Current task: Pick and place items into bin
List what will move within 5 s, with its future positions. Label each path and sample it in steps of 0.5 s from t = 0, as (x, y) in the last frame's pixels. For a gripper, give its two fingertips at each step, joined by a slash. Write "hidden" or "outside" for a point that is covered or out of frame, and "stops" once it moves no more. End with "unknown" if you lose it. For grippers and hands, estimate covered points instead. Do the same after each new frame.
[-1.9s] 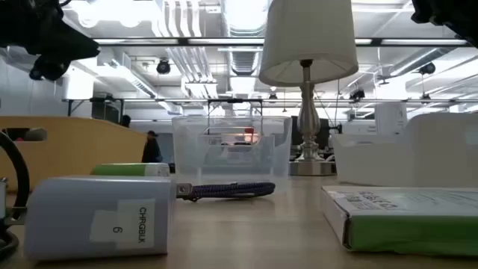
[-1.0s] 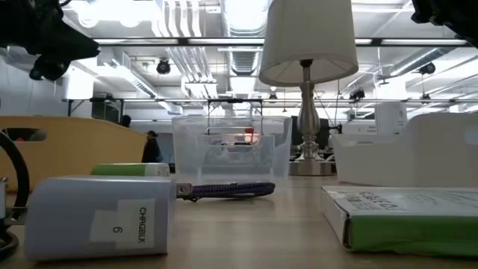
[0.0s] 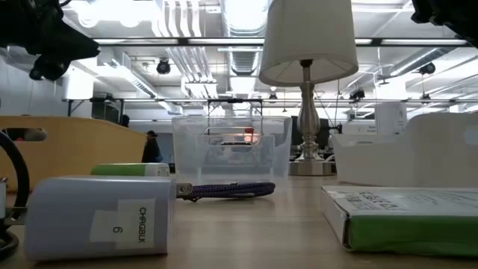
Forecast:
robot's left gripper: (99, 55)/(98, 50) (99, 54)/(98, 50) (99, 54)/(98, 50) (105, 21)/(103, 14) (105, 3)/outside outside (113, 9)/(113, 1) (123, 16)/(123, 9) (131, 36)/(129, 18) (123, 42)/(119, 22) (116, 45)/(109, 26)
robot's right gripper: outside outside outside outside outside outside outside/(369, 2) (353, 19)/(351, 40) (416, 64)/(431, 91) outside outside

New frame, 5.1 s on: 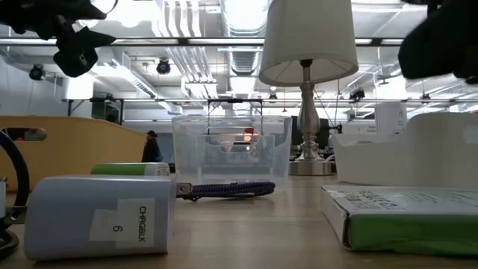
white coiled cable: hidden hidden hidden hidden hidden (303, 97) (202, 32) (146, 8) (135, 4) (138, 7) (139, 4)
green and white Acer box: (407, 220) (407, 220) (407, 220) (407, 220) (371, 223) (335, 226) stops
robot's left gripper: (114, 46)/(108, 26) (112, 38)/(105, 18) (114, 40)/(107, 19) (116, 42)/(110, 22) (116, 42)/(110, 23) (115, 47)/(109, 27) (123, 47)/(115, 28) (137, 36)/(135, 18) (134, 25)/(131, 5) (113, 19)/outside (130, 29)/outside
robot's right gripper: outside outside outside outside outside (260, 105)/(263, 108) (184, 31)/(186, 36) outside/(140, 1) outside (129, 8)/(131, 12) (130, 4)/(132, 7)

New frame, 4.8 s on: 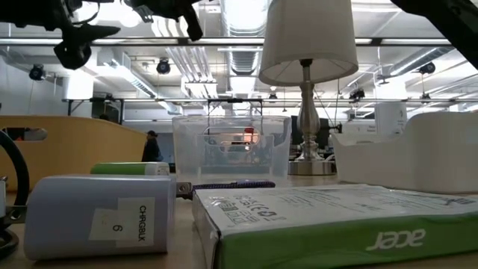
white coiled cable: (140, 6) (137, 2) (137, 1) (126, 16) (97, 48) (76, 72) hidden hidden hidden hidden hidden
robot's left gripper: (122, 35)/(118, 10) (137, 29)/outside (151, 20)/outside (150, 19)/(150, 17) (105, 74)/(106, 72) (73, 93)/(75, 91) (60, 107)/(75, 92) (60, 82)/(75, 48) (72, 39)/outside (77, 28)/outside (81, 33)/outside
robot's right gripper: (130, 5)/(133, 8) outside/(130, 0) outside outside (171, 17)/(181, 30) (172, 15)/(183, 28) (172, 15)/(182, 28) (198, 37)/(208, 47) (264, 55)/(257, 60) (259, 86)/(245, 93) (177, 158)/(181, 157)

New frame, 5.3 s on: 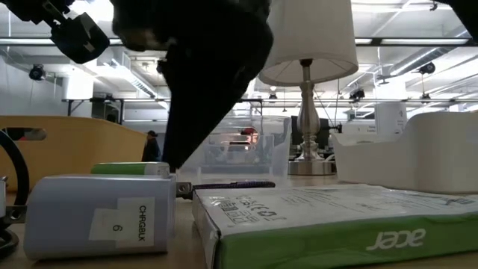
purple braided cable: (209, 191) (211, 191) (173, 115) (141, 53) (129, 47) (128, 48) (129, 49) (101, 88) (89, 94) hidden hidden
robot's left gripper: (85, 36)/outside (85, 33)/outside (100, 27)/outside (100, 17)/outside (107, 43)/(80, 23) (119, 35)/(101, 18) (114, 36)/(109, 32) (84, 72)/(84, 72) (65, 68)/(65, 68) (90, 100)/(87, 101) (83, 68)/(72, 59)
robot's right gripper: (167, 173)/(171, 170) (171, 200)/(174, 195) (162, 173)/(162, 173) (123, 38)/(123, 38) (119, 38)/(119, 38) (120, 39)/(120, 39) (120, 39)/(120, 39) (129, 33)/(133, 37) (163, 47)/(177, 55) (178, 62)/(192, 69) (178, 53)/(189, 66)

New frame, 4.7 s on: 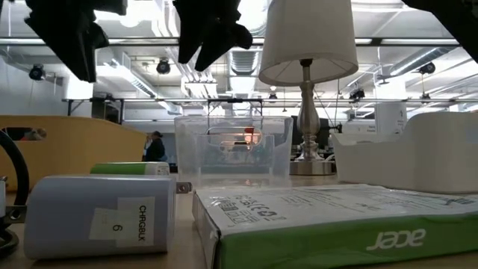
white cable with black tie: hidden hidden hidden hidden hidden hidden hidden (61, 72) (57, 112) hidden hidden
robot's left gripper: (92, 82)/(86, 78) (55, 16)/outside outside outside outside outside (33, 26)/(33, 26) (63, 68)/(63, 68) (65, 105)/(75, 97) (47, 2)/outside (26, 89)/outside
robot's right gripper: (182, 65)/(196, 72) (175, 34)/(185, 53) outside/(213, 12) outside outside outside outside outside outside outside outside/(343, 1)

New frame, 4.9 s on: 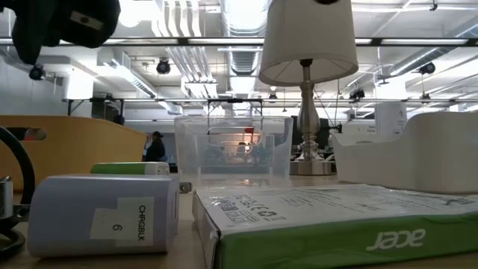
black cable: (15, 196) (15, 196) (15, 196) (16, 190) (67, 86) (78, 52) (41, 108) (23, 137) stops
lavender charger block: (102, 216) (102, 216) (102, 216) (106, 215) (159, 199) (194, 188) stops
green and white Acer box: (335, 226) (335, 226) (335, 226) (335, 226) (349, 227) (358, 227) stops
robot's left gripper: (24, 55)/outside (22, 177)/outside (24, 207)/outside outside (7, 149)/(4, 148) (89, 30)/(90, 29) (47, 113)/(51, 111) (50, 80)/(65, 61) (31, 38)/outside (69, 47)/(44, 13) (70, 48)/(45, 14)
robot's right gripper: outside/(325, 4) outside/(378, 4) outside/(379, 6) outside/(378, 5) outside/(363, 5) (323, 7)/(335, 18) (306, 17)/(319, 26) (313, 20)/(322, 28) (268, 39)/(267, 62) (224, 109)/(239, 130) (180, 164)/(219, 172)

